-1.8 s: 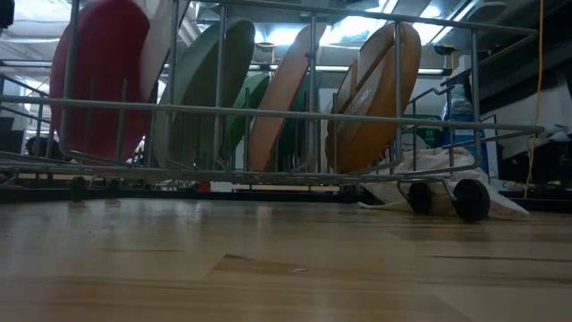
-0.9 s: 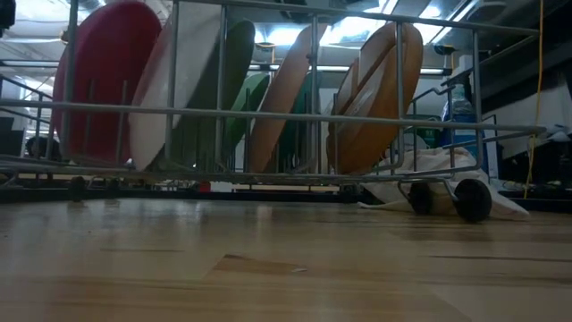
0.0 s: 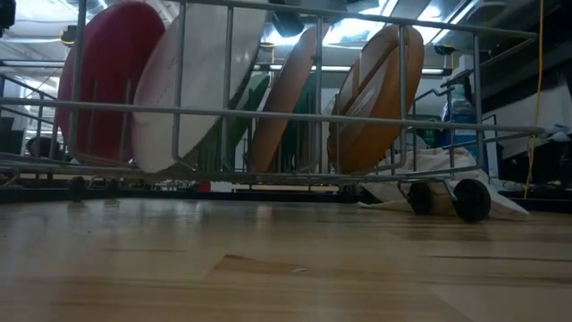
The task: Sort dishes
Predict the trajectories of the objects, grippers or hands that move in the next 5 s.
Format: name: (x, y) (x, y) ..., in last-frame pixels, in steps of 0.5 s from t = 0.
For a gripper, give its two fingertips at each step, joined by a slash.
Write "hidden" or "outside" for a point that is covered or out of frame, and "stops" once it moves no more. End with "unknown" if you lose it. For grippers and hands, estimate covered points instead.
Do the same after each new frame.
white and teal plate: (200, 77) (178, 73) (176, 79) (174, 85) (173, 88) (173, 88) (171, 87) stops
red plate: (113, 84) (113, 83) (108, 81) (102, 78) (94, 77) (91, 77) (88, 76) (84, 74) stops
right gripper: (226, 11)/(244, 18) (202, 7)/(219, 13) (199, 13)/(218, 21) (196, 20)/(217, 28) (194, 22)/(216, 31) (193, 23)/(216, 32) (191, 20)/(213, 30) (188, 18)/(217, 26) (188, 18)/(226, 22) (189, 17)/(223, 21) outside

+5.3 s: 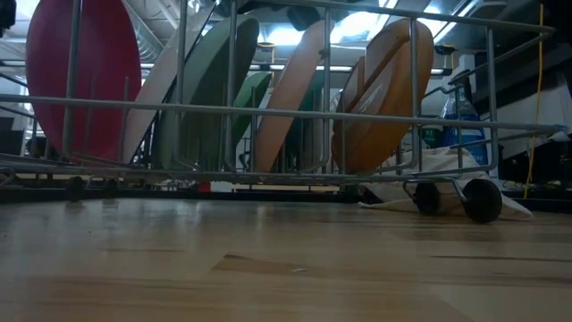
white and teal plate: (170, 84) (170, 84) (170, 84) (170, 84) (170, 84) (170, 84) (168, 81) (163, 77) (160, 56) (161, 31) (164, 18)
right gripper: outside outside outside (197, 4)/(221, 14) (194, 8)/(222, 17) (192, 12)/(221, 20) (187, 8)/(213, 16) (179, 2)/(202, 7) outside outside outside

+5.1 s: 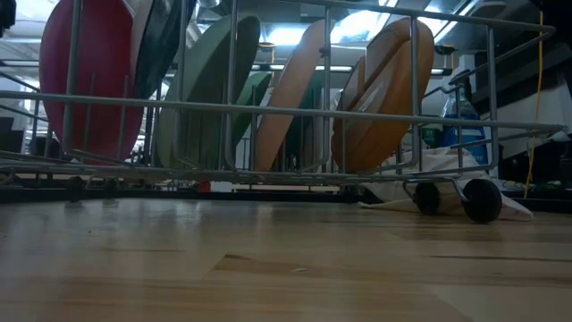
white and teal plate: (164, 16) (175, 28) (183, 45) (176, 74) (167, 75) (158, 76) (150, 77) stops
red plate: (93, 76) (102, 78) (111, 79) (114, 79) (110, 78) stops
left gripper: outside outside outside outside outside outside outside (56, 35)/(83, 27) (47, 55)/(86, 46) (52, 54)/(89, 45) outside
right gripper: outside outside outside outside outside outside outside outside (441, 37)/(461, 45) (450, 17)/(465, 30) outside

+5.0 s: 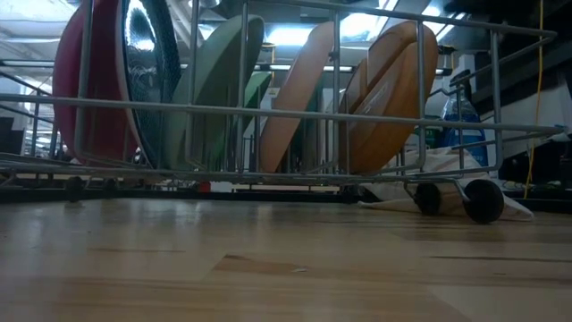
left gripper: outside (70, 26)/(93, 18) (74, 31)/(97, 24) (85, 51)/(104, 45) (92, 67)/(110, 62) (94, 74)/(112, 69) (94, 76)/(112, 71) (95, 80)/(113, 76) (97, 84)/(114, 80) stops
right gripper: outside (490, 12)/(505, 20) (468, 36)/(486, 46) (442, 67)/(455, 78) (428, 85)/(439, 93) (414, 113)/(428, 120) (408, 135)/(425, 145) (425, 105)/(436, 116) (441, 77)/(447, 89) stops

